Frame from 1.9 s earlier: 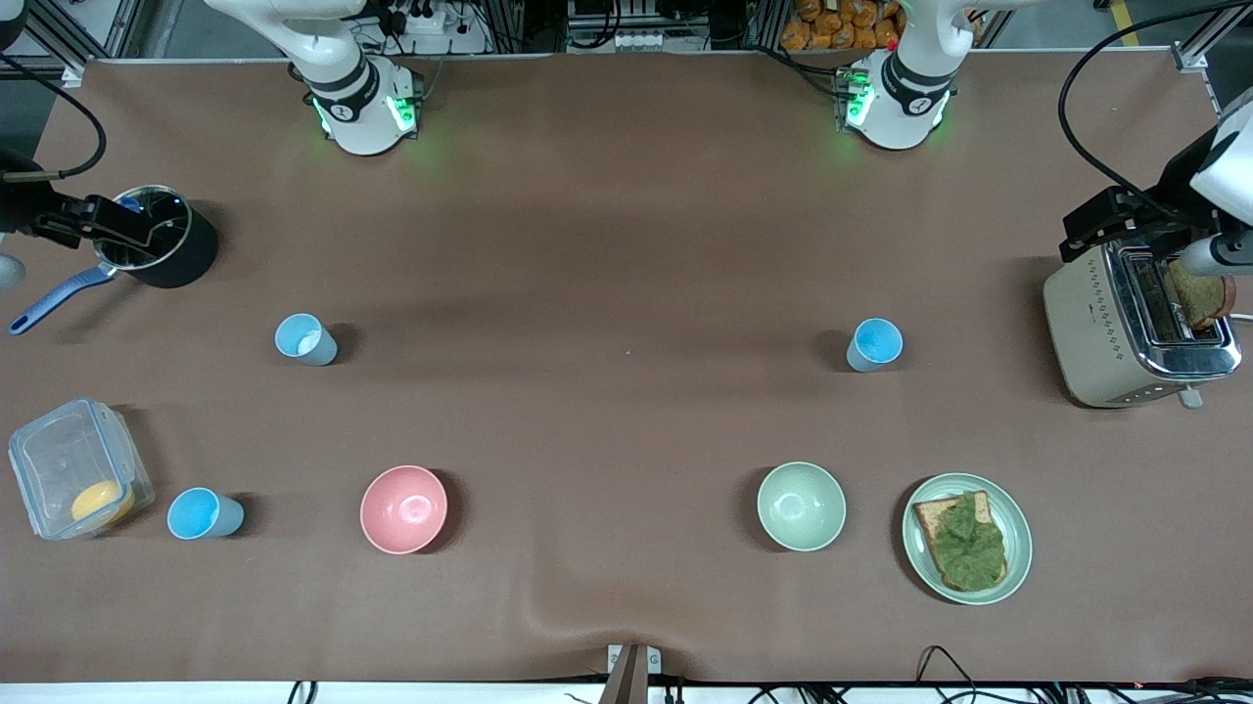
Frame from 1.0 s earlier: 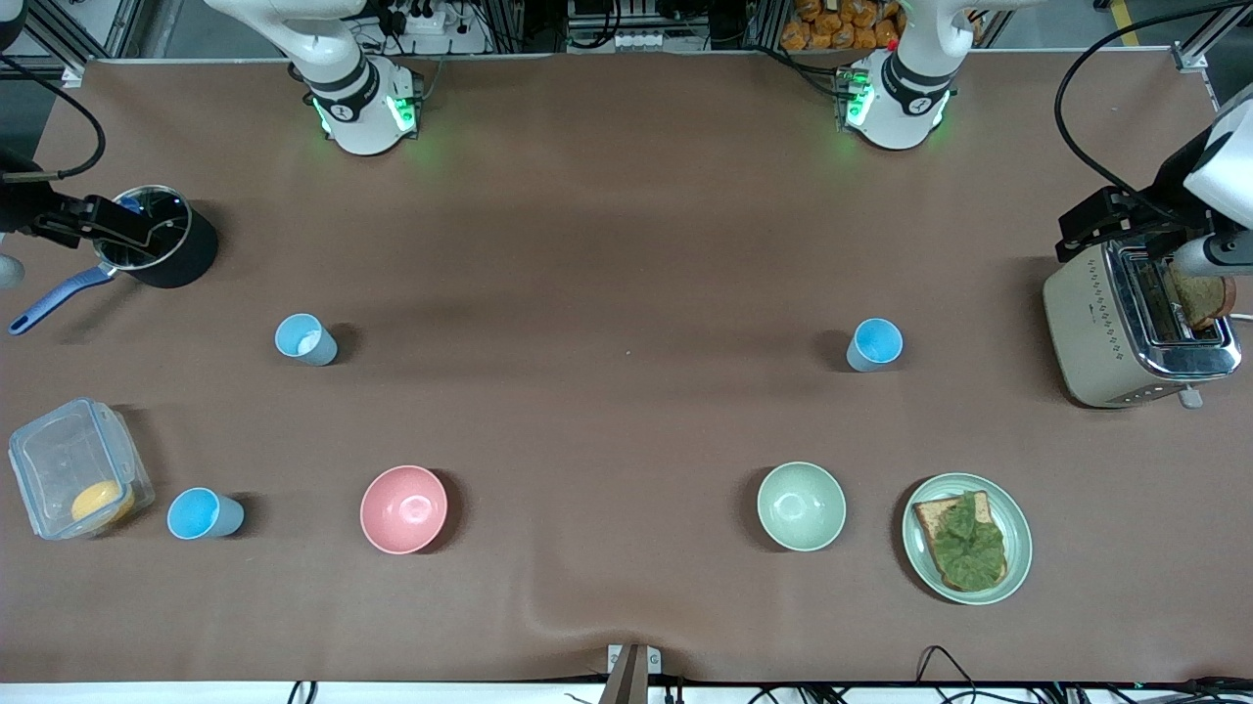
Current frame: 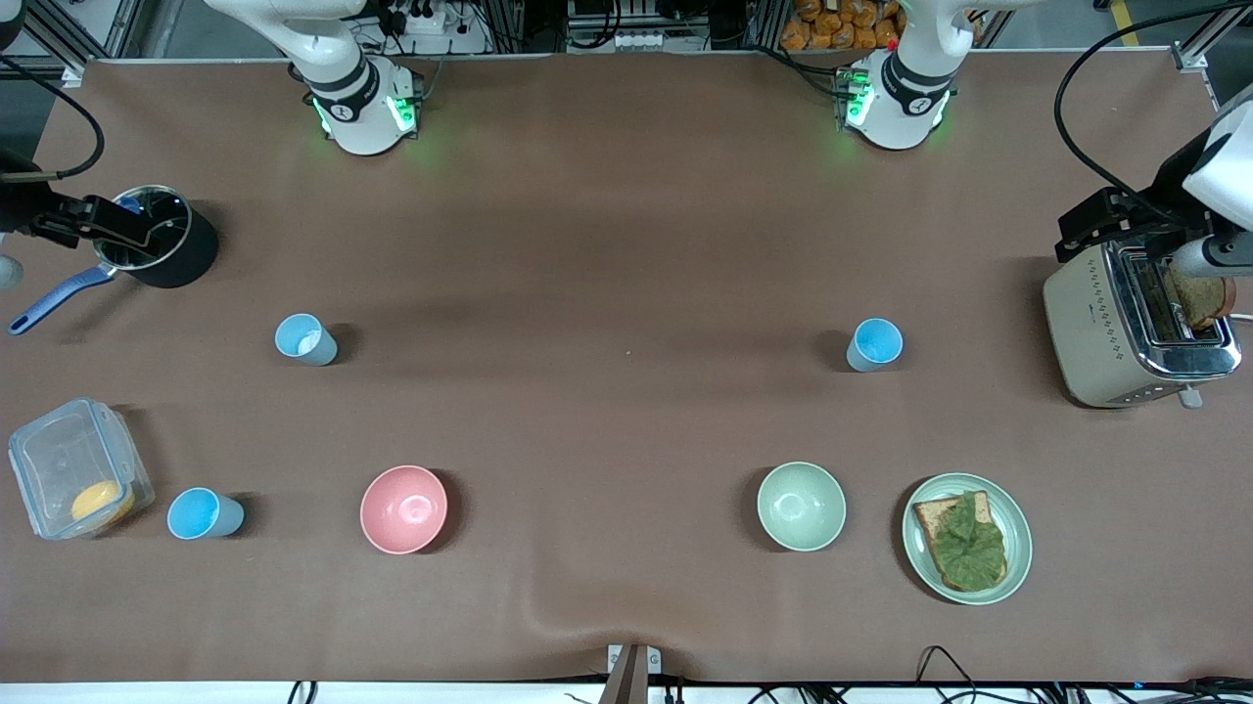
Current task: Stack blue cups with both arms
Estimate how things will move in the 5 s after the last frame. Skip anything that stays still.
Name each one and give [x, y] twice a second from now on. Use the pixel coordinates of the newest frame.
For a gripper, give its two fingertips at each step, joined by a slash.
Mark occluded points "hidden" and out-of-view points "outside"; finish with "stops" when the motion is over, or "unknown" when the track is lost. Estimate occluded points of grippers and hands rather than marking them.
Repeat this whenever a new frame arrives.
robot's right gripper: [81, 241]/[155, 248] [80, 241]/[155, 249] [79, 241]/[154, 249] [80, 240]/[154, 248] [80, 240]/[154, 248] [80, 240]/[154, 248] [80, 240]/[154, 248] [80, 240]/[155, 248] [80, 240]/[155, 248] [100, 253]/[173, 259] [145, 300]/[209, 308]

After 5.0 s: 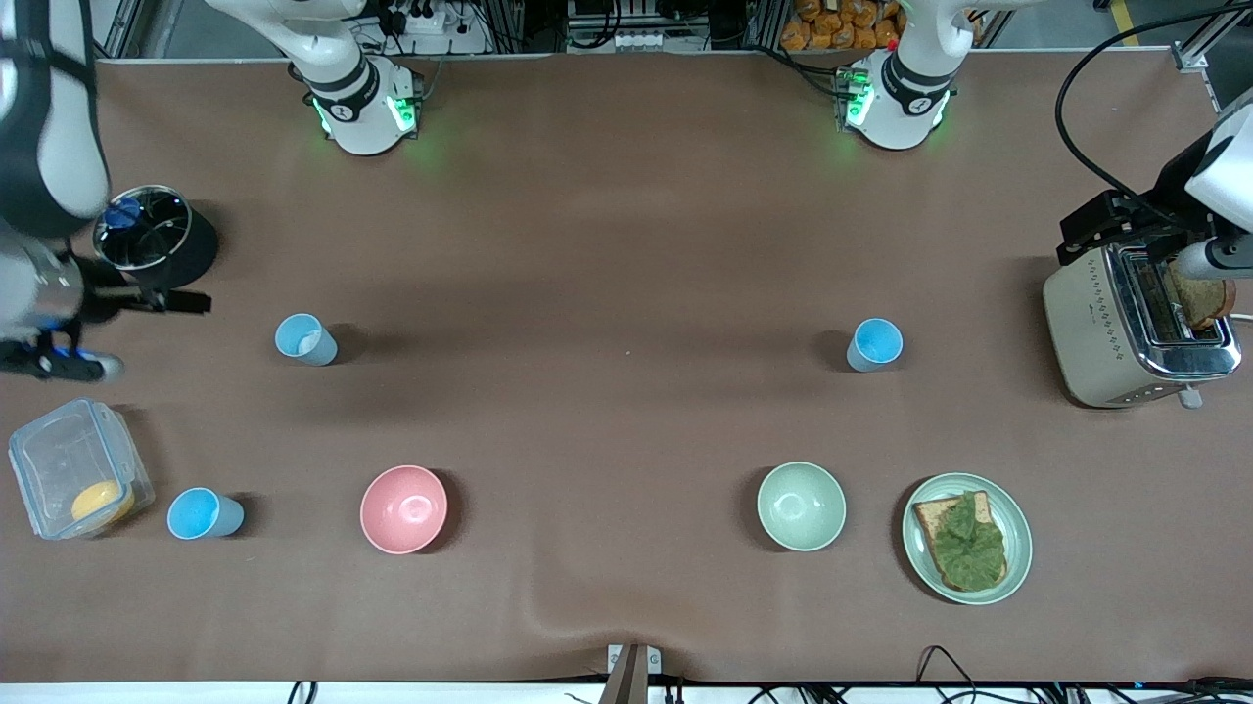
light blue cup: [305, 338] [305, 338] [305, 337] [303, 334] [305, 331] [417, 335] [578, 328] [648, 325] stops
robot's right gripper: [144, 299]/[208, 307] [210, 337]/[264, 344] [235, 333]/[286, 333] [261, 333]/[294, 332] [278, 328]/[280, 328] [393, 329]/[394, 329] [565, 319]/[567, 319] [634, 313]/[635, 314] [625, 311]/[654, 321] [529, 324]/[582, 344] [313, 360]/[372, 372]

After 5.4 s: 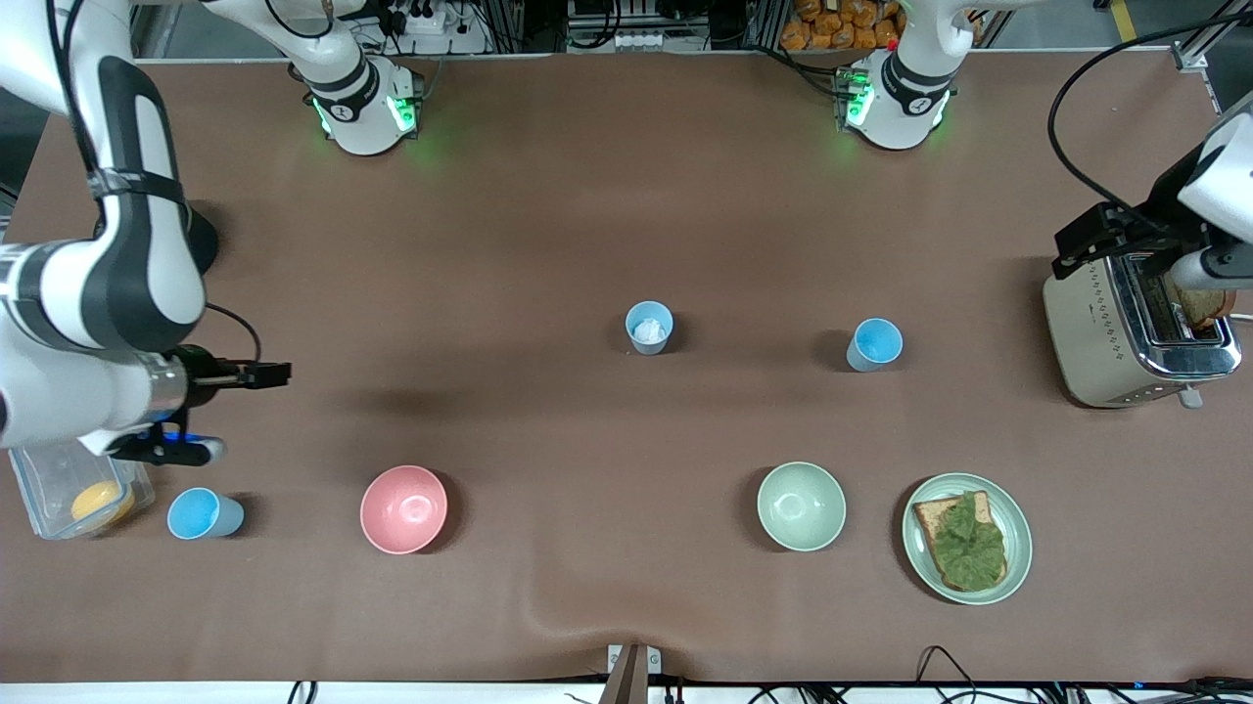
blue cup: [873, 344] [873, 344] [873, 344] [873, 344] [873, 344] [873, 344] [873, 344] [875, 359] [793, 351] [729, 334] [666, 317]
robot's left gripper: [1059, 273]/[1142, 272] [1000, 315]/[1072, 316] [916, 345]/[980, 351] [846, 366]/[902, 371] [825, 348]/[878, 351] [825, 339]/[874, 342] [841, 343]/[854, 344] [858, 355]/[860, 355] [769, 336]/[771, 337] [673, 294]/[674, 294] [639, 293]/[640, 293]
robot's right gripper: [227, 365]/[288, 370] [171, 314]/[235, 319] [88, 241]/[163, 248] [67, 231]/[145, 239] stops

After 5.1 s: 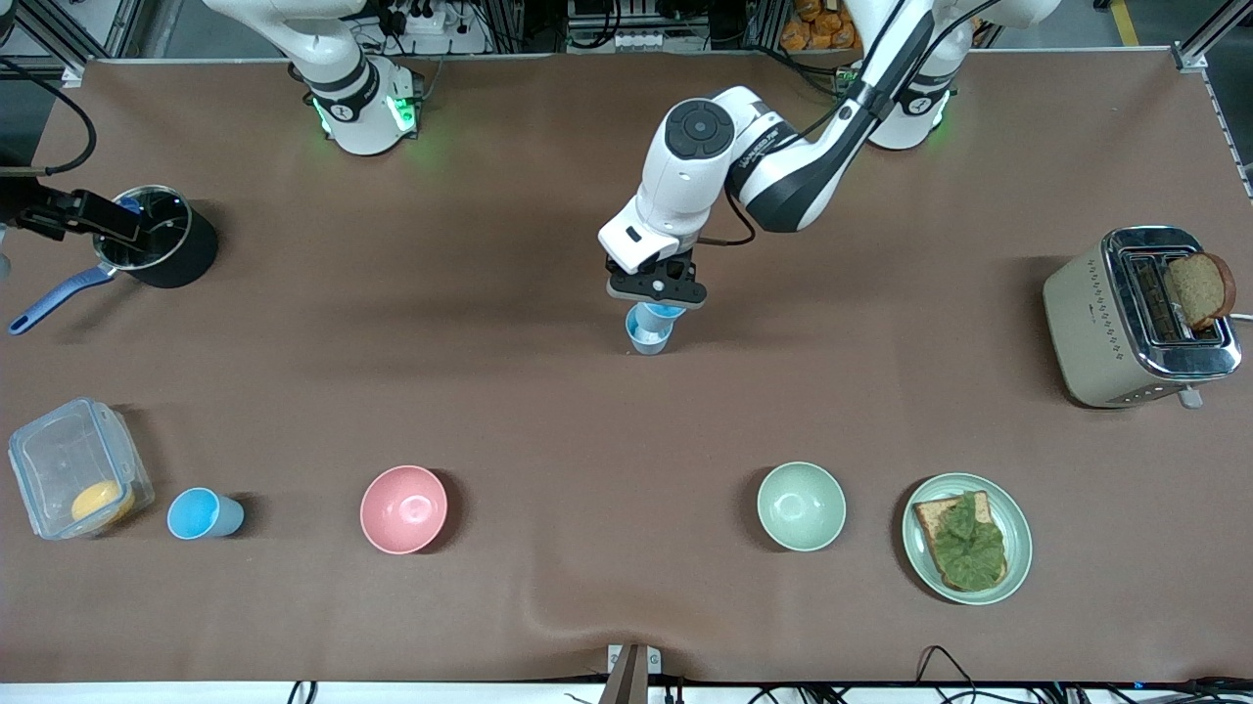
robot's left gripper: [638, 293]/[639, 293] [630, 290]/[631, 290] [636, 298]/[637, 298] [634, 298]/[636, 298] [635, 301]/[639, 301] [630, 304]/[647, 306] [663, 335]/[712, 334] [831, 328]/[895, 319] [970, 280]/[1044, 277] [1052, 242]/[1127, 235] [1061, 251]/[1135, 237]

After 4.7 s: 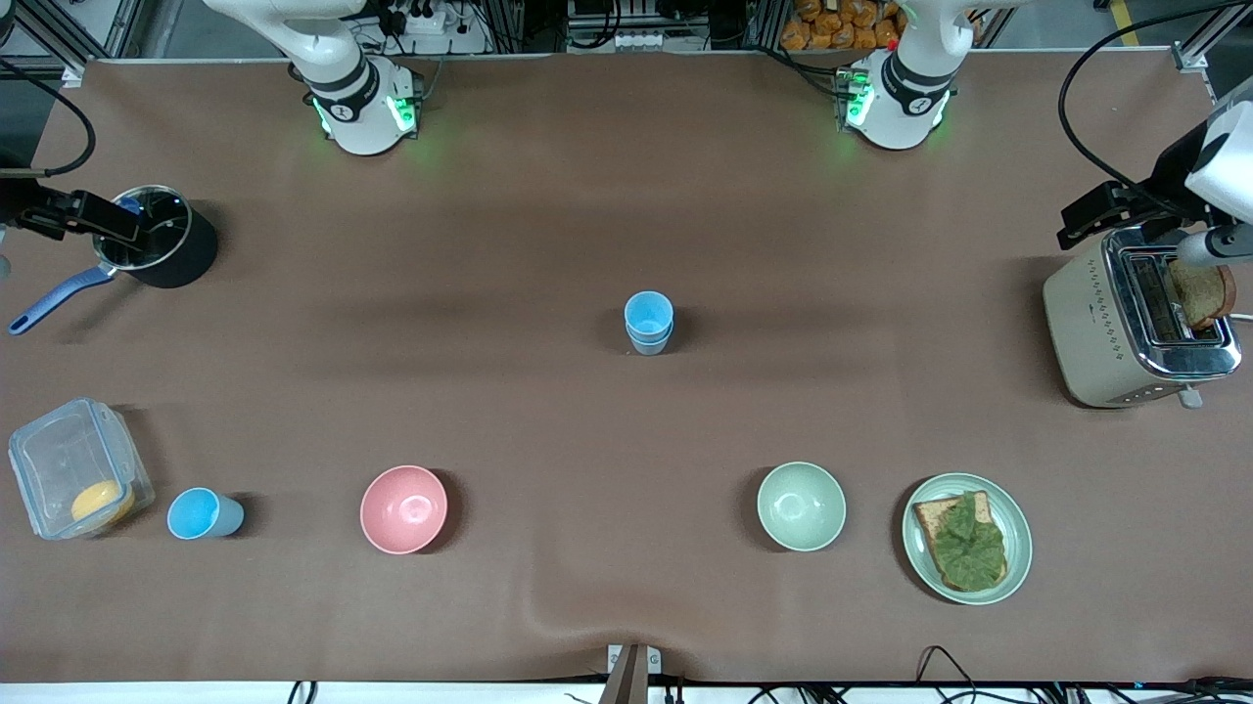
robot's left gripper: [1065, 244]/[1141, 236] [1048, 253]/[1120, 236] [1046, 258]/[1119, 243] [1062, 264]/[1139, 251] [1068, 266]/[1144, 252] [1062, 267]/[1139, 255] [1016, 260]/[1096, 254] [1022, 263]/[1101, 256] [1043, 282]/[1122, 273] [1054, 285]/[1133, 275] [1054, 285]/[1133, 275]

